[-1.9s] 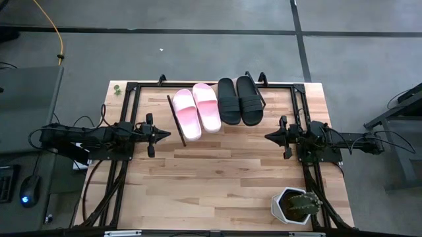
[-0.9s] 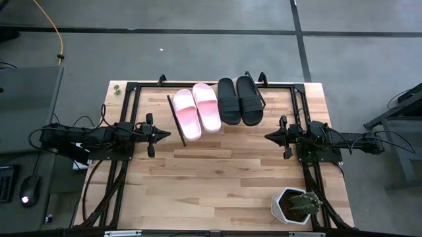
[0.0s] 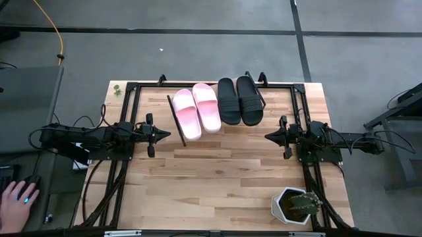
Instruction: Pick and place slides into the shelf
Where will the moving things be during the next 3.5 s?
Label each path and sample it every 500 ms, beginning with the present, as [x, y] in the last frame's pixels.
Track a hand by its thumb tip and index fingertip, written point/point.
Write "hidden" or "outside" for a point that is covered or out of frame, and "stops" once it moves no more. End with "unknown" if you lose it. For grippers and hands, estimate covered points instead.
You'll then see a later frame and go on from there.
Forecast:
human hand: [2, 201]/[14, 182] [11, 197]/[22, 180] stops

